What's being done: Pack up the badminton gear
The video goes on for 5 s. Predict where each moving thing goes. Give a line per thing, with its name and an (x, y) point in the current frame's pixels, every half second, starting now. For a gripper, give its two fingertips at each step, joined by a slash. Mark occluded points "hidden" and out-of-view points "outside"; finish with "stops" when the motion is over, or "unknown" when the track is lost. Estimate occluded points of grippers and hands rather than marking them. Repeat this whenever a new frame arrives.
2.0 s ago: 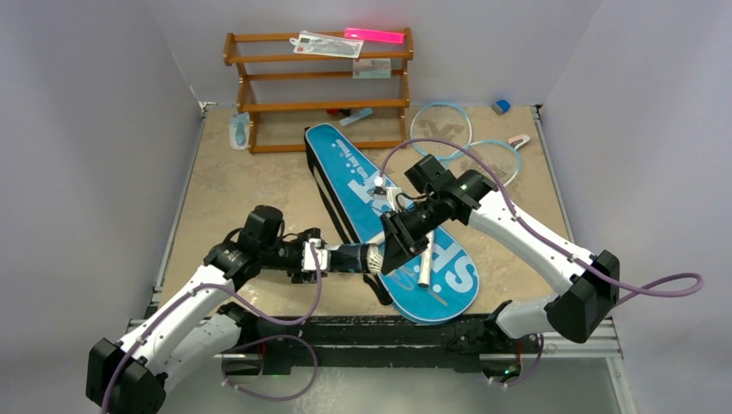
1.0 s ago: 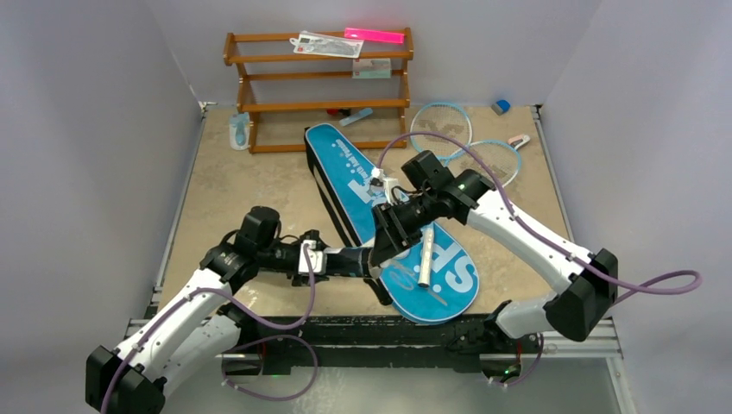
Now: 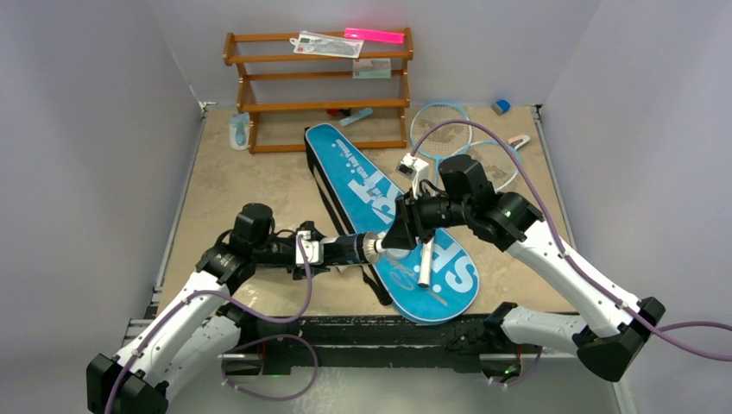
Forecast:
black shuttlecock tube: (325, 252) (325, 252) (325, 251) (325, 250) (325, 249) (325, 240) (322, 218) (318, 197) (313, 189) (307, 204) (305, 204)
white shuttlecock: (373, 247) (371, 247) (370, 246) (370, 245) (369, 243) (363, 230) (343, 196) (323, 163) (309, 149) (306, 168) (302, 168)
robot's left gripper: (330, 241)/(330, 268) (330, 241)/(330, 268) (328, 241)/(329, 268) (327, 241)/(328, 268) (328, 239)/(329, 266) (321, 231)/(325, 258) (311, 197)/(327, 220) (306, 152)/(325, 170) (316, 169)/(335, 188) (306, 185)/(326, 202) (282, 182)/(309, 202)
robot's right gripper: (383, 242)/(390, 235) (381, 246)/(383, 243) (373, 243)/(376, 240) (368, 246)/(370, 243) (382, 242)/(398, 229) (404, 254)/(426, 251) (399, 247)/(415, 248) (399, 243)/(412, 245) (398, 245)/(401, 245) (400, 243)/(403, 243) (398, 241)/(409, 240)

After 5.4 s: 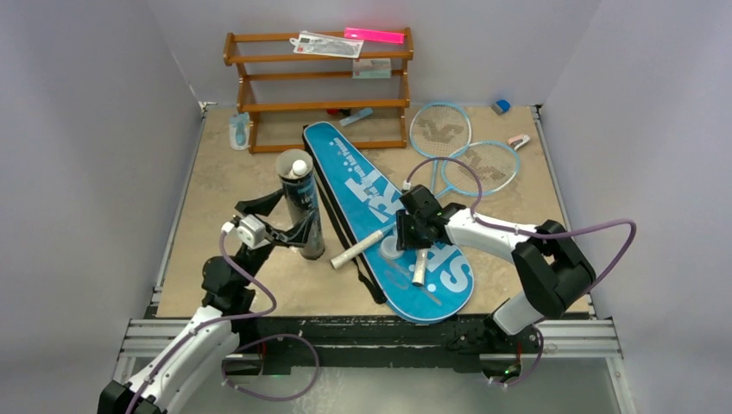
round white tube lid: (391, 247) (388, 238) (384, 226) (365, 216) (349, 215) (324, 288) (314, 330) (313, 333) (312, 334) (339, 307) (381, 268)
robot's left gripper: (287, 187)/(315, 206) (276, 184)/(306, 205) (295, 221)/(315, 241) (309, 234)/(321, 242) (319, 231)/(322, 234) (320, 229)/(323, 231) (315, 241)/(323, 240) (304, 247)/(313, 244) (292, 247)/(302, 244) (287, 243)/(297, 240) (285, 242)/(296, 239)
robot's right gripper: (398, 247)/(409, 246) (400, 242)/(403, 242) (397, 222)/(399, 221) (373, 210)/(375, 210) (362, 207)/(362, 206) (358, 214)/(359, 213) (355, 281)/(365, 274) (335, 320)/(346, 307) (311, 329)/(320, 318) (320, 316)/(322, 314) (383, 264)/(385, 263)

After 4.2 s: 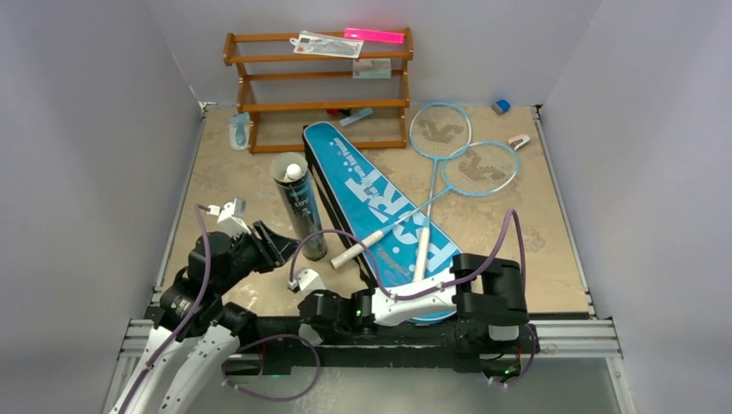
round white tube lid: (311, 333) (353, 294) hidden hidden hidden (415, 239) (415, 239) (415, 239) (412, 238) (411, 231) (403, 203)
robot's left gripper: (290, 245)/(300, 242) (285, 242)/(296, 239) (284, 241)/(295, 239) (283, 241)/(294, 239) (282, 241)/(293, 239) (282, 241)/(293, 239) (281, 241)/(292, 239) (281, 241)/(292, 239) (281, 241)/(292, 238) (281, 240)/(292, 238) (275, 235)/(291, 236)
robot's right gripper: (314, 324)/(318, 320) (334, 303)/(336, 301) (409, 245)/(411, 245) (415, 232)/(433, 223) (407, 230)/(431, 224) (415, 229)/(431, 235) (416, 231)/(430, 239) (414, 231)/(426, 238) (413, 232)/(419, 236) (408, 230)/(411, 232) (407, 196)/(409, 197)

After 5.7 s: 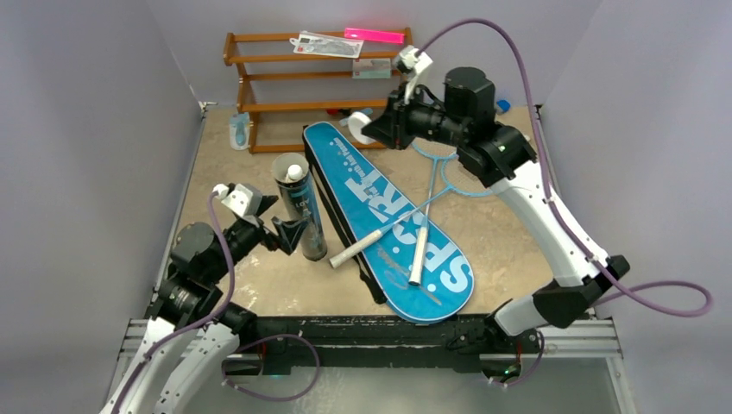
round white tube lid: (360, 127) (331, 115) hidden hidden hidden hidden hidden hidden (291, 170) stops
robot's left gripper: (279, 196)/(310, 216) (285, 179)/(317, 200) (294, 176)/(316, 193) (298, 177)/(319, 195) stops
robot's right gripper: (364, 127)/(366, 125) (333, 114)/(336, 111) (297, 143)/(300, 139) (293, 155)/(295, 150) (294, 156)/(296, 151) (294, 163)/(295, 158) (289, 174)/(294, 154) (286, 191)/(293, 153) (311, 166)/(320, 138) (295, 151)/(296, 150) (290, 158)/(290, 158)

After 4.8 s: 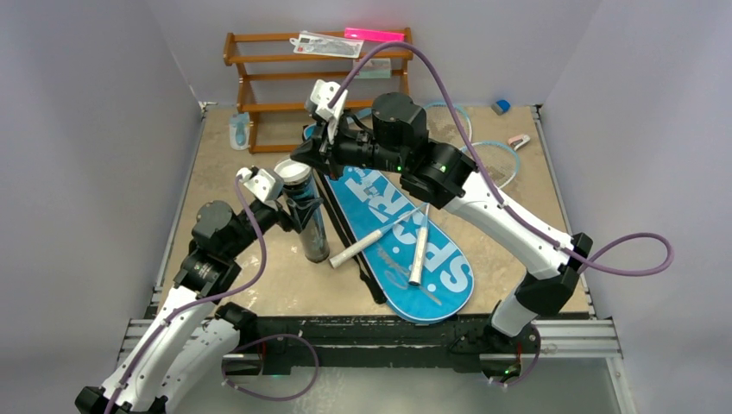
robot's left gripper: (301, 180)/(321, 197) (301, 180)/(322, 197) (301, 180)/(322, 198) (301, 181)/(322, 198) (302, 181)/(322, 198) (301, 185)/(325, 205) (293, 183)/(320, 204) (277, 195)/(306, 218) (244, 195)/(270, 201) (273, 175)/(282, 173) (272, 169)/(281, 166)
robot's right gripper: (291, 153)/(291, 153) (292, 166)/(292, 166) (294, 165)/(294, 165) (290, 165)/(290, 165) (296, 155)/(296, 154) (293, 163)/(298, 147) (289, 178)/(296, 149) (293, 176)/(305, 143) (305, 149)/(323, 124) (301, 155)/(320, 135) (302, 157)/(319, 136)

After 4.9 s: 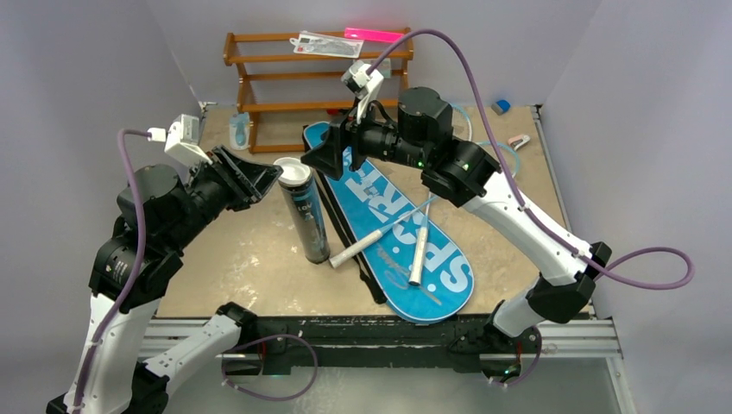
robot's right gripper: (302, 156)/(320, 136) (295, 166)/(312, 145) (290, 170)/(307, 149) (289, 173)/(305, 154) (289, 172)/(302, 157) (285, 169)/(303, 149) (286, 161)/(304, 145) (284, 163)/(300, 148) (287, 164)/(303, 149) (291, 164)/(308, 148) (291, 168)/(303, 155)

